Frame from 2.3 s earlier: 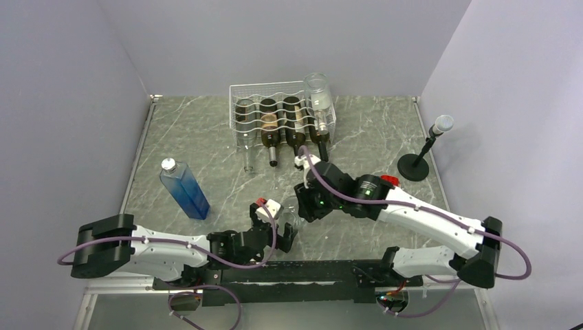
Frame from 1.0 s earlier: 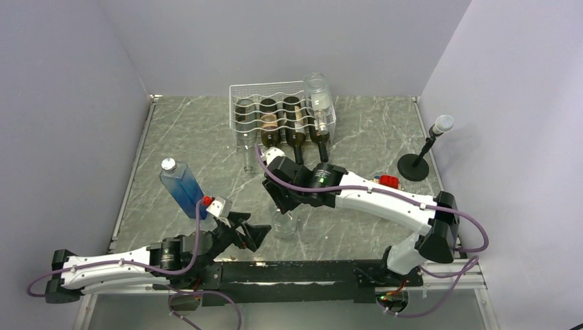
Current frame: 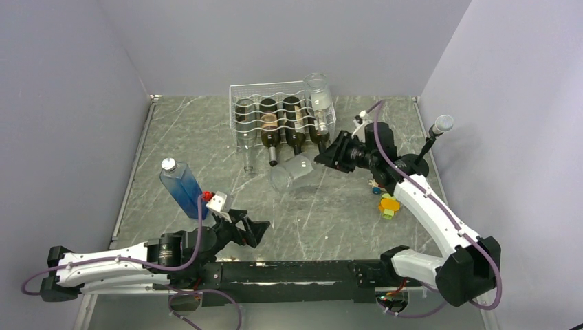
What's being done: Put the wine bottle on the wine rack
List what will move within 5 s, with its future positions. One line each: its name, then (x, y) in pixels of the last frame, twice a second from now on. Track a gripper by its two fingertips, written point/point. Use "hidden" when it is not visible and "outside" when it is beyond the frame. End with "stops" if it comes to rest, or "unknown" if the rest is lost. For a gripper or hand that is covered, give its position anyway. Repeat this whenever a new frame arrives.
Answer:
clear glass bottle: (300, 170) (303, 129) (306, 108) (302, 86) (294, 88) (274, 101) (275, 108) (271, 111) (270, 108) stops
robot's left gripper: (247, 211)/(268, 221) (244, 208)/(266, 217) (243, 204)/(265, 213) (239, 203)/(262, 211) (234, 202)/(257, 209) (234, 202)/(257, 208) (234, 202)/(257, 208) (232, 202)/(255, 206) stops
robot's right gripper: (316, 158)/(322, 161) (324, 121)/(328, 127) (324, 103)/(328, 109) (322, 81)/(326, 87) (301, 84)/(309, 87) (279, 97)/(288, 96) (279, 126)/(287, 127) (266, 145)/(273, 147) (262, 138)/(269, 141) (262, 134)/(275, 138) (263, 132)/(270, 134)

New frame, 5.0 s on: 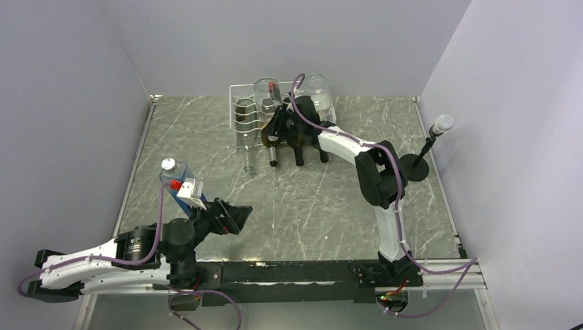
clear glass bottle: (269, 104) (270, 103) (258, 105) (258, 110) (258, 110) (259, 111) (261, 112) (264, 109) (266, 108) stops
robot's left gripper: (228, 203)/(251, 206) (227, 204)/(249, 207) (226, 204)/(249, 207) (224, 201)/(246, 202) (240, 182)/(266, 180) (242, 128)/(261, 112) (248, 120)/(264, 103) (248, 118)/(264, 103) (254, 119)/(270, 105) stops
robot's right gripper: (263, 132)/(270, 134) (267, 129)/(272, 132) (274, 113)/(276, 117) (277, 112)/(280, 115) (275, 114)/(280, 117) (275, 119)/(280, 121) (273, 131)/(278, 132) (265, 138)/(271, 137) (256, 140)/(267, 140) (255, 132)/(265, 135) (257, 132)/(261, 135)

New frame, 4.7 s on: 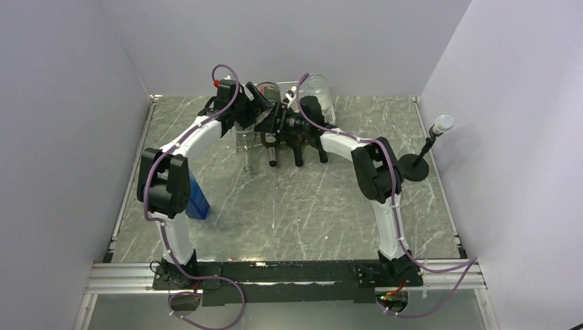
clear glass bottle: (269, 108) (268, 106) (269, 105) (274, 103) (285, 98) (295, 96) (295, 100) (290, 102) (286, 104) (287, 105) (292, 105)
robot's left gripper: (256, 120)/(272, 107) (255, 122)/(271, 108) (249, 113)/(266, 98) (237, 95)/(254, 79) (231, 97)/(249, 82) (226, 97)/(244, 82) (225, 102)/(244, 87) (224, 104)/(243, 90) (225, 108)/(243, 94) stops
robot's right gripper: (254, 130)/(264, 134) (257, 131)/(261, 134) (257, 131)/(261, 134) (263, 130)/(266, 134) (277, 118)/(280, 122) (282, 119)/(285, 123) (283, 128)/(286, 131) (279, 128)/(283, 131) (276, 133)/(280, 135) (275, 130)/(281, 133) (286, 128)/(293, 130)

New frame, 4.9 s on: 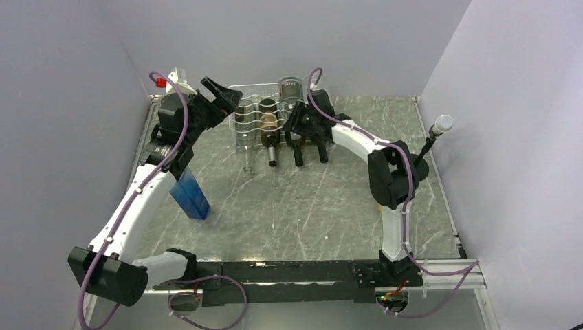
blue square bottle: (185, 190) (185, 190) (185, 190) (185, 190) (185, 190) (185, 189) (187, 189) (224, 188) (262, 180) (295, 182) (300, 193)
robot's left gripper: (221, 108)/(240, 93) (221, 109)/(240, 95) (215, 108)/(236, 95) (167, 98)/(192, 89) (136, 123)/(161, 115) (130, 134)/(154, 127) (133, 135)/(157, 128) (158, 134)/(181, 132) (208, 143)/(226, 154) (266, 175)/(269, 192) (303, 200)/(303, 223)
robot's right gripper: (285, 128)/(292, 131) (286, 123)/(300, 127) (288, 110)/(311, 115) (241, 144)/(260, 128) (190, 191)/(202, 165) (174, 194)/(187, 168) (177, 188)/(187, 170) (211, 184)/(223, 166) (263, 162)/(276, 145) (288, 169)/(302, 153) (289, 180)/(300, 162)

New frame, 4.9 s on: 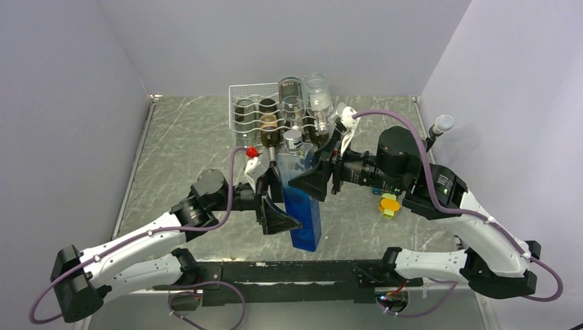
blue square bottle: (300, 192) (298, 195) (295, 195) (295, 188) (288, 191) (281, 194) (277, 197) (275, 194) (276, 191) (287, 181) (294, 158)
robot's left gripper: (302, 200)/(302, 223) (305, 200)/(302, 229) (312, 210)/(309, 229) (297, 192)/(304, 212) (276, 181)/(284, 201) (274, 174)/(274, 193) (271, 176)/(269, 192) (269, 173)/(268, 188) (267, 165)/(268, 189) (264, 162)/(266, 185) (238, 129)/(268, 155)
robot's right gripper: (290, 179)/(300, 161) (294, 184)/(301, 165) (294, 188)/(299, 169) (320, 183)/(331, 154) (324, 171)/(341, 148) (301, 186)/(324, 166) (292, 211)/(311, 191) (286, 213)/(296, 200) (285, 213)/(297, 199) (298, 199)/(312, 189) (298, 175)/(314, 169)

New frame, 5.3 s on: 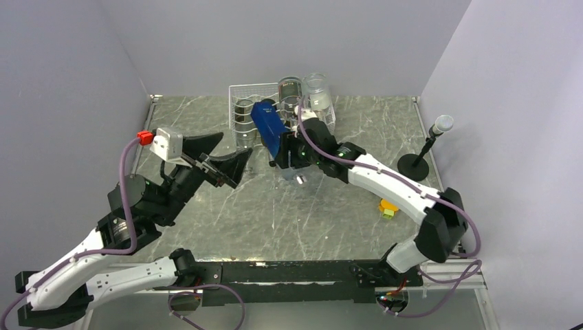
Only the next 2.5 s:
blue square bottle: (279, 141) (269, 125) stops
robot's left gripper: (224, 133)/(252, 147) (220, 152)/(245, 158) (214, 155)/(240, 158) (205, 157)/(230, 158) (201, 160)/(226, 159) (194, 169)/(218, 167)
robot's right gripper: (277, 158)/(294, 156) (264, 140)/(281, 140) (261, 132)/(278, 134) (261, 129)/(278, 132) (257, 115)/(282, 119) (300, 120)/(330, 114)

